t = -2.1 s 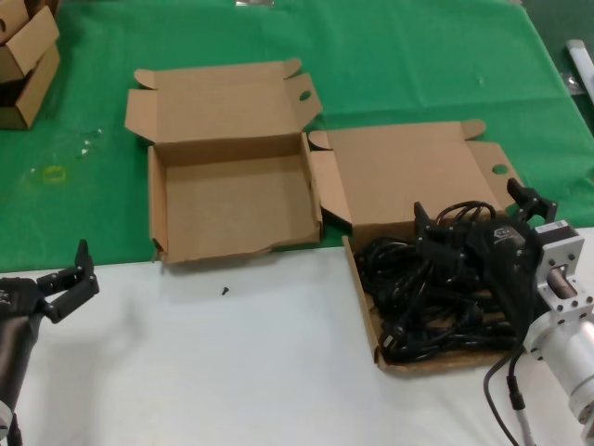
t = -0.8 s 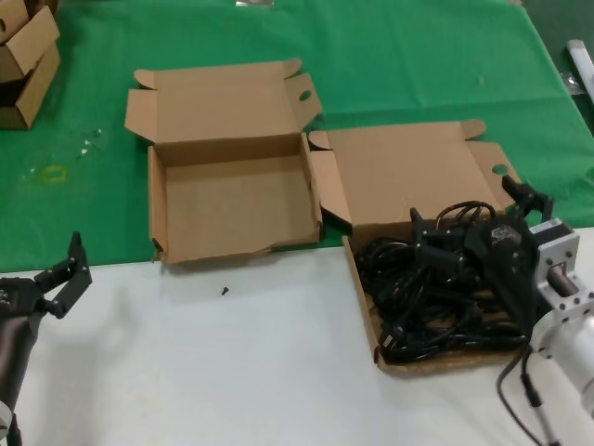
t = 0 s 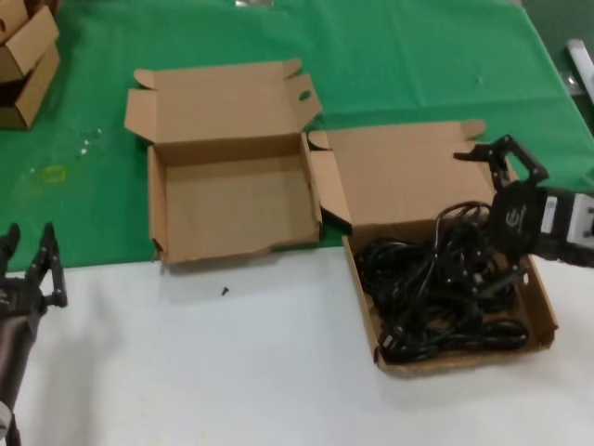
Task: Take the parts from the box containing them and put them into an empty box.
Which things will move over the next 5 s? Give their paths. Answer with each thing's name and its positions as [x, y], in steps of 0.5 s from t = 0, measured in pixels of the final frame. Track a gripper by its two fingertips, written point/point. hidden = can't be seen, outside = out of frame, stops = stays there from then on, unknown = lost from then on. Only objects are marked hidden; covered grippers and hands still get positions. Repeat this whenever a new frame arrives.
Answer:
bundled black power cord: [438, 266] [438, 266] [438, 266] [438, 266] [438, 266] [437, 270] [429, 244] [380, 210] [323, 190] [285, 188] [247, 186]
robot's left gripper: [24, 232]/[61, 230] [36, 229]/[50, 229] stops
robot's right gripper: [439, 261]/[459, 162] [477, 293]/[442, 204] [464, 293]/[425, 211] [468, 288]/[432, 214] [459, 273]/[434, 221] [454, 259]/[442, 233] [450, 234]/[446, 222] [411, 193]/[409, 181] [337, 175]/[336, 163] [281, 173]/[280, 161] [254, 174]/[253, 163]

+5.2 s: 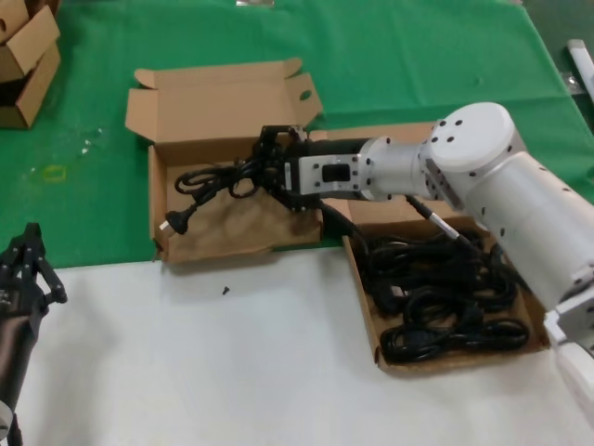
bundled black power cord: [232, 185] [236, 193] stops
robot's left gripper: [40, 229]/[46, 228] [40, 229]/[46, 228] [40, 229]/[46, 228] [40, 229]/[46, 228] [40, 229]/[46, 228] [40, 229]/[46, 228] [38, 229]/[48, 228] [24, 232]/[61, 230] [5, 237]/[77, 233] outside/[89, 239] outside/[91, 240]
robot's right gripper: [250, 175]/[249, 164] [251, 184]/[249, 170] [257, 187]/[254, 156] [272, 189]/[270, 125] [311, 173]/[326, 91] [338, 171]/[367, 81] [332, 174]/[369, 86] [329, 177]/[382, 96] [341, 180]/[409, 112] [366, 186]/[447, 135] [403, 200]/[491, 168]

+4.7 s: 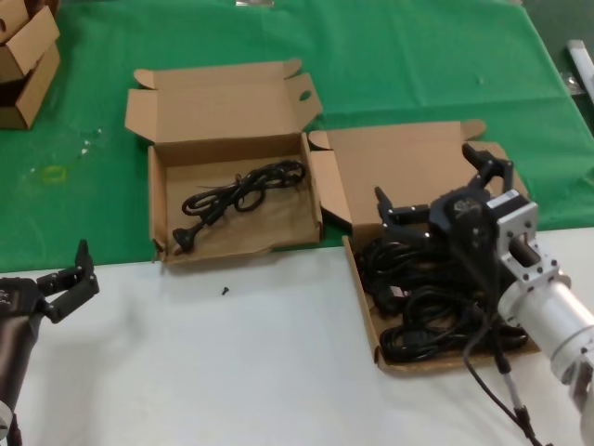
robot's right gripper: [382, 192]/[466, 150] [419, 207]/[509, 183] stops

